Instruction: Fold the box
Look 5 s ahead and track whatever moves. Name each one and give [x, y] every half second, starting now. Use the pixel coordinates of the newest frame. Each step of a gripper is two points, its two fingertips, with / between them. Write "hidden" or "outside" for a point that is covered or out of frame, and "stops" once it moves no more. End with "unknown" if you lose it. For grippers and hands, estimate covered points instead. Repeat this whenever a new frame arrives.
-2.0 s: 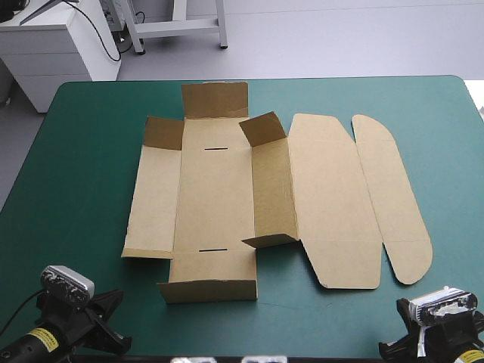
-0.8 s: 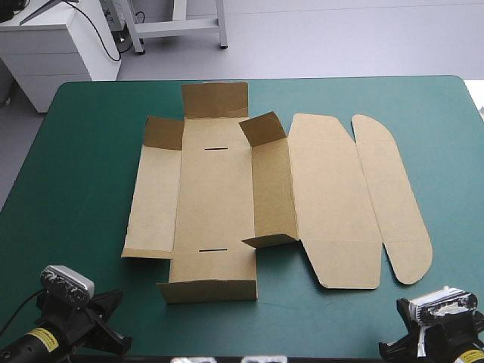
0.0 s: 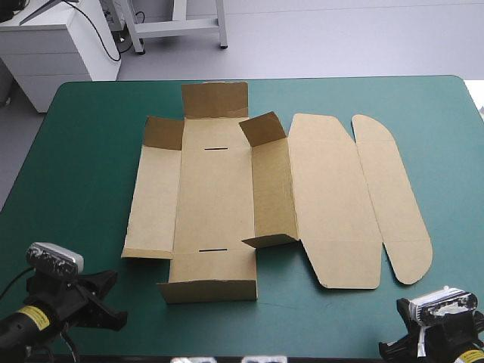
brown cardboard box: [271, 197] [271, 197] [271, 197] [271, 197] [271, 197] [271, 197] [271, 197] [272, 197] [273, 197] [270, 197] [276, 211]
left gripper: [113, 272]/[121, 315] [131, 218]/[144, 248] [137, 183]/[152, 202] [109, 188]/[117, 203] [103, 198]/[101, 213] [128, 202]/[124, 215] [150, 207]/[144, 217] [160, 212]/[158, 215] [160, 212]/[159, 215] [159, 209]/[157, 212] [180, 176]/[178, 179]

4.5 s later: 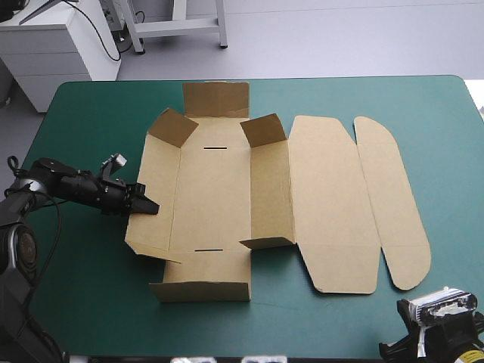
brown cardboard box: [270, 197] [277, 213] [283, 228] [278, 238] [271, 247] [265, 255] [265, 256] [265, 256] [264, 257] [262, 257] [259, 255]
left gripper: [159, 209]/[157, 212] [182, 173]/[181, 176] [205, 137]/[204, 141] [216, 139]/[214, 144] [225, 151]/[222, 155] [231, 160]/[228, 164] [231, 160]/[228, 165] [231, 160]/[228, 165] [231, 160]/[228, 165] [231, 160]/[228, 164] [226, 155]/[223, 160]
right gripper: [383, 348]/[400, 301] [383, 348]/[400, 301] [383, 348]/[401, 301] [383, 348]/[401, 301] [383, 348]/[401, 302] [385, 337]/[403, 290] [382, 265]/[398, 227] [368, 177]/[379, 159] [359, 148]/[366, 139] [354, 161]/[358, 152] [351, 166]/[355, 157]

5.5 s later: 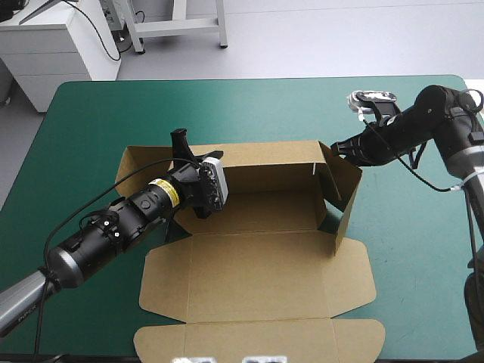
left gripper: [223, 153]/[221, 157] [221, 155]/[219, 160] [222, 154]/[220, 159] [223, 154]/[221, 159] [224, 153]/[222, 157] [224, 152]/[222, 157] [225, 153]/[222, 157] [225, 153]/[222, 157] [229, 158]/[226, 163] [231, 162]/[229, 168] [232, 165]/[231, 172]
right gripper: [345, 165]/[347, 154] [335, 185]/[337, 173] [329, 198]/[330, 185] [327, 214]/[324, 194] [324, 221]/[315, 200] [310, 222]/[295, 204] [313, 219]/[301, 203] [315, 203]/[309, 195] [317, 198]/[311, 192] stops

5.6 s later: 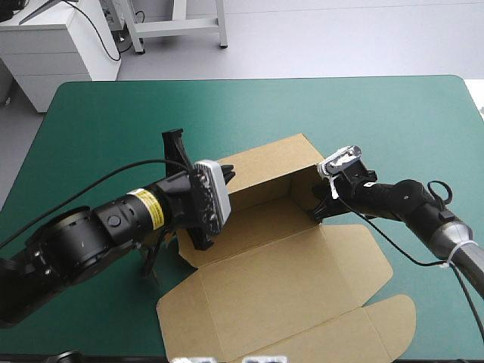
brown cardboard box: [269, 261] [269, 261] [269, 261] [268, 260] [268, 256] [278, 257] [283, 258] [280, 256] [276, 254] stops
left gripper: [232, 168]/[233, 176] [198, 134]/[200, 147] [99, 133]/[101, 148] [98, 153]/[101, 167] [100, 154]/[103, 169] [97, 149]/[100, 166] [97, 148]/[100, 165] [97, 147]/[100, 164] [97, 147]/[100, 164] [99, 147]/[102, 164] [101, 147]/[104, 164]
right gripper: [318, 194]/[312, 189] [318, 194]/[312, 189] [318, 194]/[312, 189] [320, 192]/[314, 187] [332, 191]/[326, 187] [335, 184]/[329, 184] [328, 174]/[322, 174] [325, 170]/[317, 172] [325, 171]/[315, 174] [334, 174]/[315, 178] [344, 178]/[315, 182]

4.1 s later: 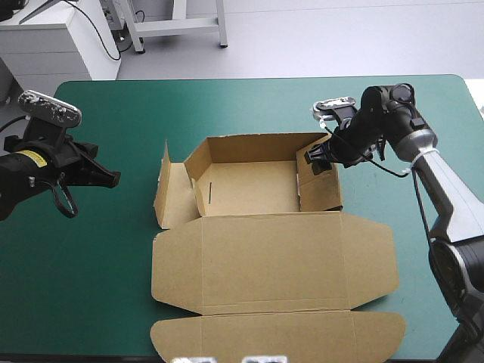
brown cardboard box: [275, 254] [275, 254] [276, 255] [279, 257] [299, 254] [310, 229] [309, 208] [311, 209] [313, 209] [311, 207] [299, 198]
left gripper: [97, 147]/[100, 164] [99, 147]/[102, 164] [101, 147]/[104, 164] [102, 147]/[104, 164] [102, 147]/[104, 164] [93, 152]/[97, 167] [120, 161]/[123, 170] [181, 163]/[182, 169] [206, 156]/[206, 161] [220, 147]/[220, 154] [221, 135]/[221, 148]
right gripper: [325, 171]/[315, 174] [336, 175]/[315, 179] [342, 178]/[317, 182] [333, 178]/[327, 180] [340, 169]/[334, 172] [365, 146]/[359, 148] [380, 132]/[374, 134] [380, 132]/[374, 133] [380, 132]/[374, 133] [380, 130]/[374, 132] [373, 125]/[367, 127]

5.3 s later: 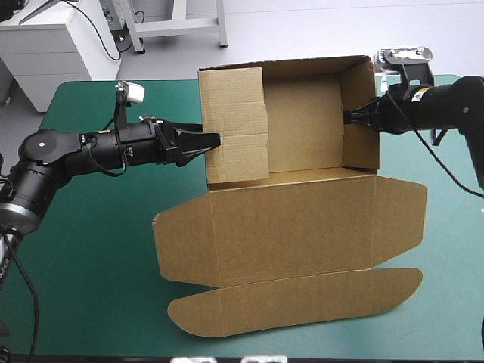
brown cardboard box: [290, 193] [284, 192] [278, 192] [272, 192] [270, 220] [266, 247] [257, 248] [268, 254] stops
left gripper: [220, 129]/[220, 140] [215, 126]/[213, 136] [210, 123]/[206, 132] [206, 121]/[199, 129] [207, 145]/[200, 148] [210, 177]/[203, 175] [205, 176]/[198, 175] [209, 181]/[202, 179] stops
right gripper: [362, 122]/[356, 123] [358, 121]/[352, 123] [354, 121]/[348, 122] [349, 121]/[343, 122] [340, 141]/[334, 142] [332, 176]/[326, 177] [326, 179]/[320, 181] [326, 180]/[320, 182] [329, 182]/[323, 183] [331, 183]/[323, 185] [331, 183]/[319, 185]

